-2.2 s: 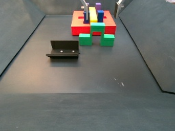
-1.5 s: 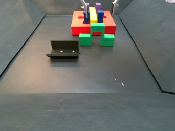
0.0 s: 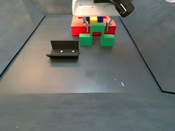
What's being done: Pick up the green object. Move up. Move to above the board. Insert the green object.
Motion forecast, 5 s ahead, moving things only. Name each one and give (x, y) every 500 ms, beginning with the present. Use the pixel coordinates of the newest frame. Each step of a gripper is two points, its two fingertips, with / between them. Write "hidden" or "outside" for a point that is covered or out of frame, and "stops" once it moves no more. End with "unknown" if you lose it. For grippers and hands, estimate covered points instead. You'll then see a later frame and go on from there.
green arch-shaped block: (97, 35) (97, 35) (97, 34) (97, 33) (97, 29) (97, 25) (99, 7) hidden hidden hidden hidden
gripper: (87, 31)/(105, 31) (91, 32)/(102, 31) (92, 31)/(100, 31) (92, 31)/(100, 31) (91, 30)/(99, 30) (91, 23)/(100, 23) outside outside outside outside outside

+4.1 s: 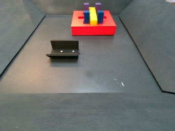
green arch-shaped block: hidden hidden hidden (94, 1) (94, 3) (94, 4) (93, 7) (93, 8) (93, 9) (93, 10) (92, 12)
gripper: outside outside outside outside outside (90, 0)/(96, 0) (88, 3)/(94, 3) (89, 5)/(96, 5) (89, 5)/(95, 6) (89, 6)/(96, 6) (88, 8)/(95, 9)

